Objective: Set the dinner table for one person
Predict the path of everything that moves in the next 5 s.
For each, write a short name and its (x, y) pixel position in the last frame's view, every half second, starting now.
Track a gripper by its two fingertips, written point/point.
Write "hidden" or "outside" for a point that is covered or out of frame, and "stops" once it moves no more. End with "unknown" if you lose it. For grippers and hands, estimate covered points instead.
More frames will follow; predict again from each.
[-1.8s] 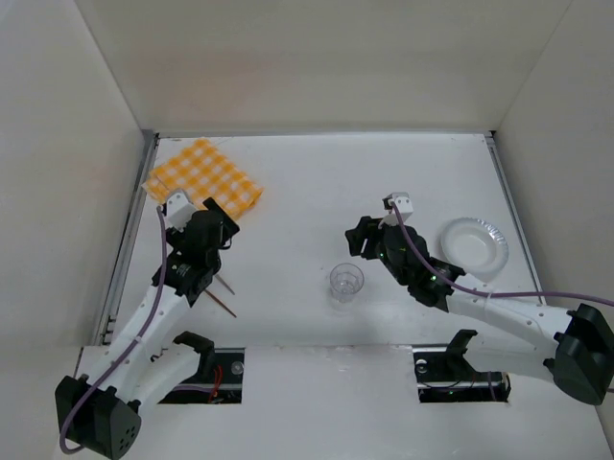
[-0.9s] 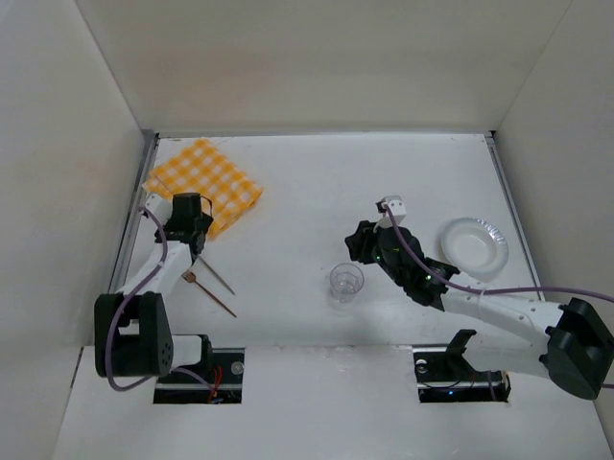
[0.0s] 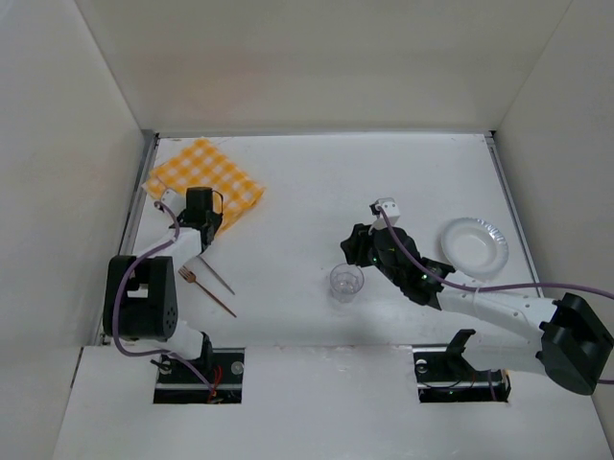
yellow checkered cloth: (204, 186) (230, 185) (276, 191) (304, 195) (304, 195) (304, 195) (308, 194) (316, 190) (323, 190) (329, 195) (333, 196)
robot's left gripper: (212, 223)/(214, 220) (277, 162)/(279, 161) (355, 133)/(359, 133) (290, 180)/(303, 177) (258, 247)/(268, 239) (284, 254)/(294, 247) (298, 249)/(309, 242) (313, 230)/(321, 223) (269, 228)/(271, 226) (245, 215)/(247, 212) (259, 229)/(273, 222)
robot's right gripper: (342, 243)/(354, 241) (343, 239)/(354, 237) (365, 226)/(374, 227) (353, 213)/(371, 216) (336, 217)/(357, 214) (350, 227)/(359, 227) (357, 204)/(357, 204) (365, 170)/(365, 170) (398, 160)/(398, 160) (410, 200)/(407, 212) (424, 206)/(426, 211)

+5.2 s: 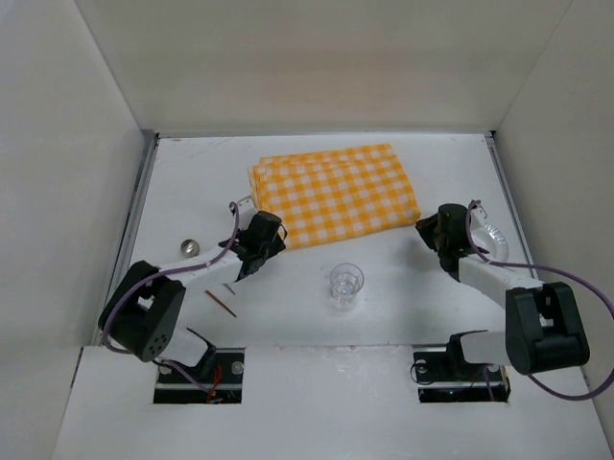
robot's left gripper: (264, 247)/(277, 241) (257, 237)/(260, 235) (240, 226)/(244, 222) (283, 224)/(289, 220) (269, 223)/(274, 219) (281, 218)/(284, 216) (292, 245)/(295, 244) (283, 239)/(286, 237) (268, 237)/(271, 235) (267, 231)/(281, 223) (270, 236)/(289, 229)
robot's right gripper: (419, 222)/(423, 227) (410, 221)/(420, 231) (407, 221)/(413, 227) (409, 219)/(412, 222) (415, 224)/(417, 226) (417, 214)/(418, 214) (414, 231)/(414, 231) (416, 242)/(417, 243) (416, 230)/(423, 235) (473, 233)/(483, 251) (479, 262)/(483, 286)

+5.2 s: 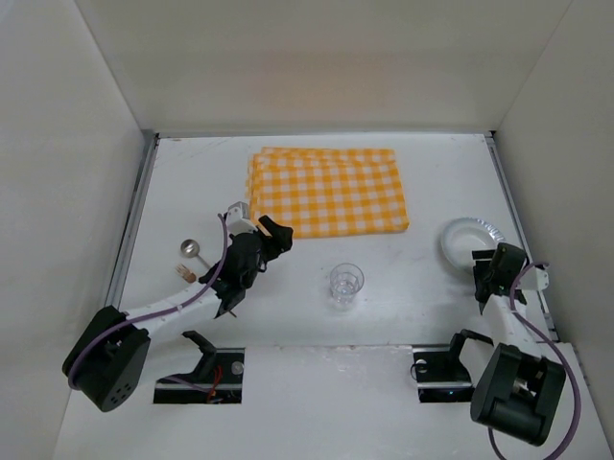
white plate: (474, 246) (473, 242) (483, 228) (437, 201) (346, 172) (332, 184) (329, 191) stops
clear drinking glass: (346, 285) (346, 285) (346, 285) (346, 285) (346, 285) (346, 285) (346, 285) (346, 285) (346, 285) (351, 269) (367, 210)
robot's left gripper: (271, 235)/(290, 228) (269, 234)/(287, 226) (266, 235)/(284, 227) (259, 234)/(275, 226) (249, 231)/(259, 225) (248, 231)/(258, 225) (248, 232)/(258, 225) (254, 232)/(259, 229) (262, 239)/(268, 235) stops
robot's right gripper: (479, 254)/(481, 276) (475, 260)/(475, 266) (488, 253)/(488, 256) (438, 210)/(439, 213) (361, 182)/(362, 184) (344, 186)/(345, 188) (342, 189)/(353, 204) (372, 211)/(373, 211) (356, 263)/(368, 261) (361, 275)/(361, 275) (393, 187)/(393, 187)

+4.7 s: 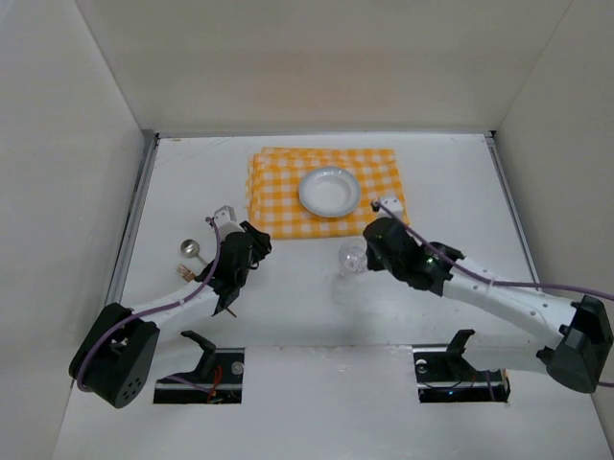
clear drinking glass: (354, 258) (377, 174) (377, 156) (379, 160) stops
silver spoon: (208, 266) (208, 266) (208, 266) (208, 266) (208, 266) (208, 266) (208, 266) (208, 266) (208, 266) (210, 265) (220, 253)
robot's left gripper: (258, 238)/(266, 234) (256, 238)/(266, 233) (256, 240)/(265, 235) (255, 241)/(264, 236) (250, 241)/(260, 236) (231, 237)/(234, 235) (204, 268)/(212, 262) (206, 273)/(215, 267) (210, 272)/(217, 267) (211, 270)/(216, 265) (213, 266)/(215, 264)
robot's right gripper: (370, 251)/(370, 251) (399, 162)/(399, 162) (393, 155)/(393, 155) (393, 162)/(393, 162) (388, 157)/(406, 162) (373, 191)/(373, 191) (335, 262)/(336, 261) (318, 283)/(323, 280) (309, 289)/(314, 286) (318, 277)/(324, 274) (345, 253)/(351, 252)

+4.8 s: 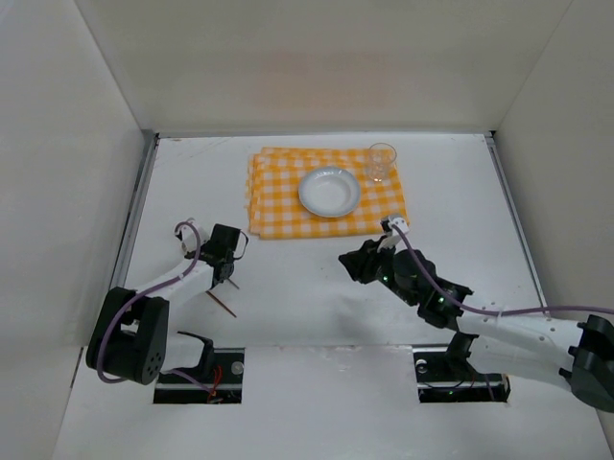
silver spoon: (211, 263) (234, 237) (285, 210) (356, 187) (371, 185) (370, 190) (367, 200) stops
robot's left gripper: (212, 267)/(215, 264) (217, 262)/(219, 260) (289, 205)/(293, 204) (361, 189)/(365, 189) (369, 188)/(372, 188) (368, 195)/(371, 194) (369, 201)/(372, 201) (364, 204)/(373, 203) (311, 200)/(315, 198) (211, 279)/(222, 271) (207, 295)/(215, 287)
robot's right gripper: (339, 256)/(346, 254) (356, 244)/(363, 243) (385, 231)/(397, 234) (404, 236)/(417, 241) (411, 239)/(424, 245) (410, 240)/(424, 246) (410, 240)/(423, 247) (409, 241)/(422, 247) (391, 253)/(394, 254) (344, 272)/(356, 270) (342, 270)/(354, 268)

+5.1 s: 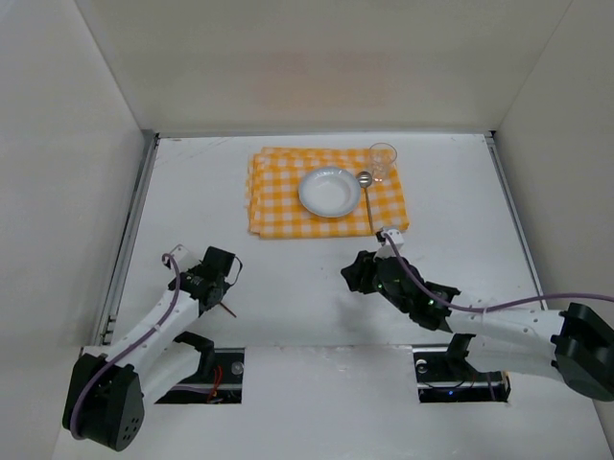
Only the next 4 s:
copper fork: (206, 291) (207, 289) (240, 235) (266, 202) (279, 190) (281, 194) stops
robot's left gripper: (208, 296)/(215, 289) (212, 295)/(214, 293) (234, 247)/(237, 245) (273, 192)/(276, 191) (280, 198)/(283, 198) (280, 201)/(284, 201) (271, 198)/(285, 197) (237, 217)/(271, 207) (213, 267)/(244, 249)
robot's right gripper: (342, 270)/(354, 268) (351, 262)/(363, 261) (357, 260)/(369, 260) (355, 263)/(367, 263) (356, 262)/(369, 262) (356, 261)/(368, 261) (355, 261)/(369, 261) (371, 257)/(372, 257) (414, 242)/(425, 249)

